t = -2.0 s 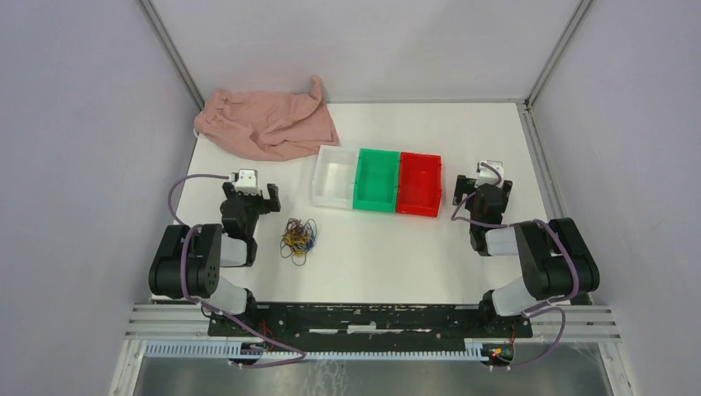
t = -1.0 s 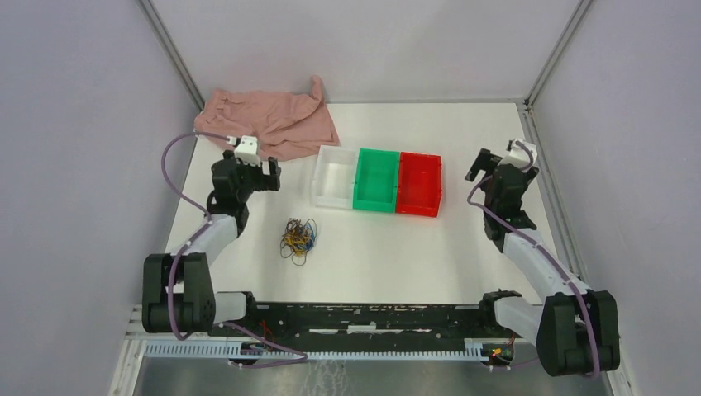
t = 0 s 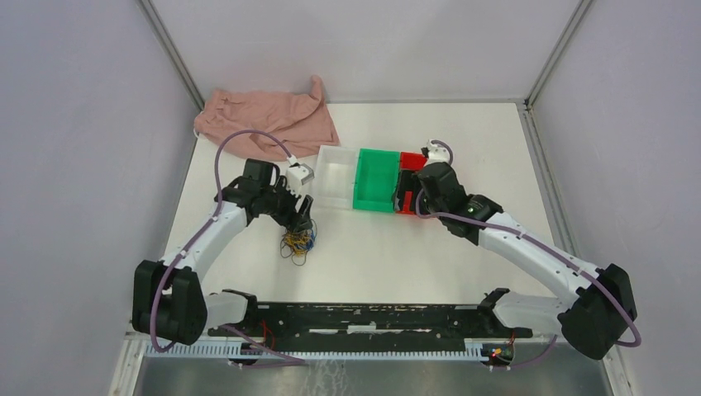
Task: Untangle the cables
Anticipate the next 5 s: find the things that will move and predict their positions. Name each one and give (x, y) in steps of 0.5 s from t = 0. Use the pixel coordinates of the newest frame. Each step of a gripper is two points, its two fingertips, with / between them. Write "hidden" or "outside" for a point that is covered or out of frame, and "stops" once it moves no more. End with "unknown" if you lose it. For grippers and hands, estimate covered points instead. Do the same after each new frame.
tangled multicoloured cable bundle: (298, 240) (298, 240) (300, 237) (310, 229) (323, 218) (324, 220) (329, 225) (324, 231) (319, 238) (324, 244) (323, 252)
thin dark brown cable: (298, 241) (298, 241) (300, 238) (309, 227) (320, 216) (321, 209) (322, 202) (316, 196) (310, 184) (300, 166) (289, 148)
thin yellow cable: (296, 238) (296, 238) (297, 236) (309, 228) (322, 219) (323, 220) (327, 225) (323, 231) (319, 239) (324, 244) (324, 253)
robot's left gripper: (296, 212)/(311, 225) (303, 216)/(312, 226) (310, 224)/(310, 224) (315, 203)/(315, 203) (312, 202)/(312, 202) (311, 186)/(311, 186) (306, 155)/(306, 155) (302, 123)/(302, 123) (292, 95)/(292, 95) (268, 57)/(268, 57) (227, 20)/(227, 20)
robot's right gripper: (394, 196)/(423, 197) (389, 206)/(414, 205) (391, 209)/(412, 207) (369, 218)/(394, 209) (333, 223)/(357, 206) (309, 210)/(332, 192) (298, 206)/(318, 193) (294, 203)/(309, 193) (296, 213)/(310, 203) (300, 217)/(311, 210) (319, 235)/(327, 230)

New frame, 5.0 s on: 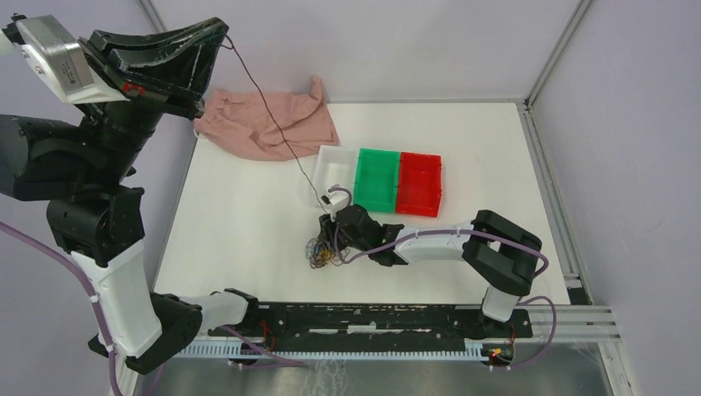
tangled multicoloured cable bundle: (323, 253) (331, 260) (340, 264) (352, 268) (360, 268) (360, 263) (355, 259) (350, 260) (346, 263) (340, 263) (331, 261)
thin dark brown cable: (288, 147) (253, 131) (207, 146) (181, 155) (216, 146) (274, 168) (318, 219) (324, 232) (320, 233) (320, 228) (320, 222)
thin yellow cable: (324, 254) (333, 261) (343, 267) (355, 270) (363, 268) (360, 263) (354, 257) (351, 258) (346, 261) (340, 261) (331, 259)
robot's left gripper: (224, 17)/(224, 17) outside outside outside outside (223, 58)/(223, 58) (306, 195)/(314, 210) (317, 211)/(320, 231) (314, 201)/(318, 227) (314, 203)/(317, 223) (316, 206)/(316, 206)
robot's right gripper: (320, 236)/(328, 230) (326, 241)/(336, 234) (330, 246)/(345, 237) (346, 252)/(363, 243) (338, 234)/(354, 221) (344, 221)/(344, 221) (335, 217)/(335, 217) (325, 224)/(325, 224) (322, 231)/(322, 231) (320, 232)/(320, 232) (315, 231)/(315, 231)

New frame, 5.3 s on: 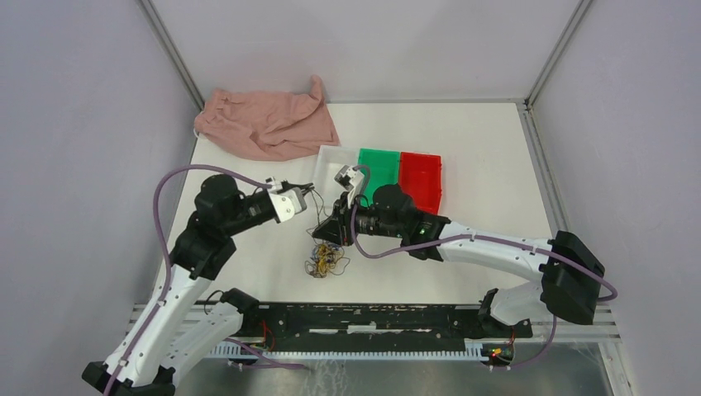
tangled multicoloured cable bundle: (325, 259) (306, 245) (312, 222) (318, 241) (313, 244) (312, 240) (314, 240) (314, 240) (315, 265) (315, 286) (315, 286)
thin dark brown cable: (320, 218) (313, 204) (312, 193) (314, 197) (313, 197) (314, 196) (314, 194) (310, 189) (305, 175) (303, 156) (303, 142)
thin yellow cable: (325, 257) (304, 244) (311, 222) (316, 241) (313, 244) (313, 239) (312, 238) (313, 237) (318, 264) (320, 288) (320, 288)
robot's left gripper: (314, 186)/(314, 186) (310, 167)/(310, 167) (307, 165)/(307, 165) (306, 164)/(306, 164) (304, 160)/(304, 160) (303, 160)/(303, 160) (304, 160)/(304, 160) (304, 156)/(304, 156) (296, 130)/(296, 130) (275, 88)/(275, 88) (289, 65)/(289, 65)
robot's right gripper: (313, 234)/(315, 231) (304, 233)/(308, 228) (302, 223)/(309, 217) (312, 232)/(323, 217) (295, 232)/(301, 223) (307, 229)/(313, 218) (307, 229)/(318, 212) (291, 213)/(298, 203) (300, 229)/(300, 228) (318, 246)/(322, 243) (326, 196)/(341, 190)

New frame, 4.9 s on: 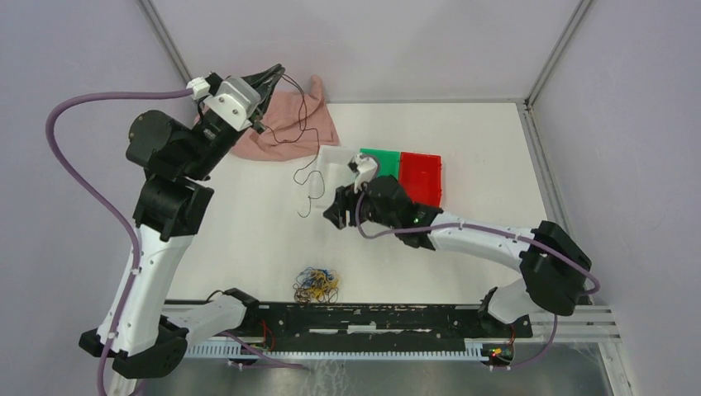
thin dark brown cable: (301, 142) (317, 137) (330, 133) (328, 118) (336, 161) (335, 169) (335, 175) (335, 178) (335, 177) stops
robot's left gripper: (284, 66)/(284, 66) (313, 59)/(313, 59) (315, 43)/(315, 43) (312, 36)/(312, 36) (325, 104)/(325, 104) (335, 133)/(335, 133) (340, 146)/(340, 146) (337, 157)/(337, 157) (329, 145)/(343, 167) (299, 134)/(310, 153) (306, 153)/(309, 172)
robot's right gripper: (325, 212)/(341, 204) (332, 173)/(345, 170) (340, 160)/(355, 159) (354, 175)/(369, 174) (357, 183)/(372, 182) (370, 176)/(386, 177) (376, 174)/(392, 176) (379, 175)/(394, 178) (380, 178)/(395, 180) stops

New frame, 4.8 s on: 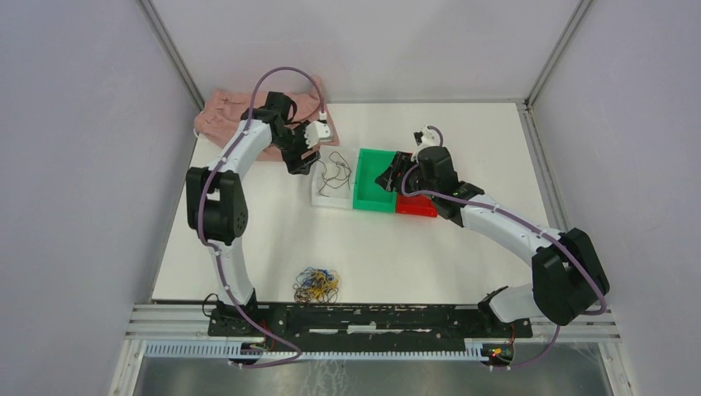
tangled multicoloured cable bundle: (315, 286) (315, 286) (315, 286) (315, 286) (315, 286) (315, 286) (315, 286) (322, 277) (342, 252) (346, 246) (345, 245)
thin yellow cable: (320, 288) (320, 288) (320, 288) (320, 288) (320, 288) (320, 288) (319, 288) (326, 278) (344, 254) (350, 251) (349, 249)
robot's left gripper: (303, 154)/(308, 173) (313, 151)/(314, 166) (316, 161)/(316, 164) (318, 157)/(318, 157) (338, 170)/(338, 170) (332, 150)/(337, 175) (313, 124)/(326, 152) (294, 120)/(313, 147) (295, 129)/(315, 154) (301, 145)/(317, 170) (302, 152)/(316, 177)
robot's right gripper: (377, 179)/(391, 182) (375, 180)/(388, 182) (376, 181)/(387, 183) (376, 182)/(387, 183) (377, 185)/(387, 186) (376, 187)/(388, 188) (336, 239)/(353, 225) (311, 289)/(319, 269) (339, 249)/(352, 234) (349, 230)/(359, 223) (349, 233)/(349, 233)

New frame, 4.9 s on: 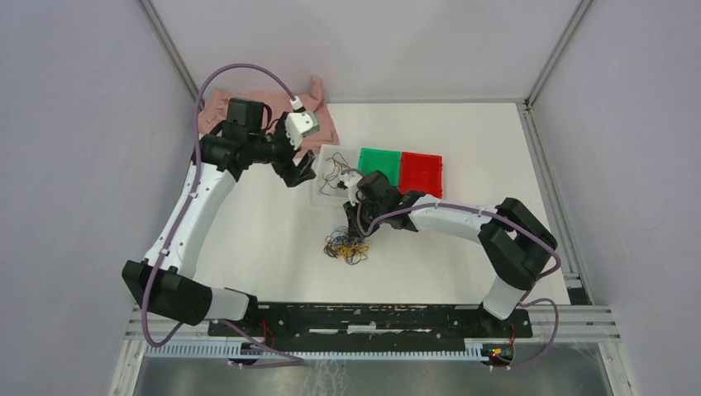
tangled multicoloured cable bundle: (346, 246) (334, 237) (332, 236) (327, 237) (331, 231) (328, 233) (338, 247) (341, 242) (347, 244) (353, 246) (356, 247)
thin yellow cable: (350, 251) (338, 240) (334, 237) (328, 238) (331, 230) (329, 223) (333, 202) (342, 163) (305, 84) (268, 41) (248, 65)
robot's left gripper: (302, 150)/(316, 175) (308, 182)/(315, 207) (323, 212)/(324, 229) (322, 212)/(322, 212) (326, 198)/(326, 198) (332, 178)/(332, 178) (332, 151)/(332, 151) (328, 118)/(328, 118) (295, 56)/(295, 56) outside outside
robot's right gripper: (349, 234)/(351, 232) (336, 220)/(336, 220) (327, 218)/(327, 218) (322, 219)/(323, 217) (314, 217)/(318, 212) (317, 222)/(320, 218) (324, 232)/(329, 228) (332, 235)/(339, 232) (343, 246)/(355, 240) (345, 249)/(360, 242) (337, 231)/(359, 218)

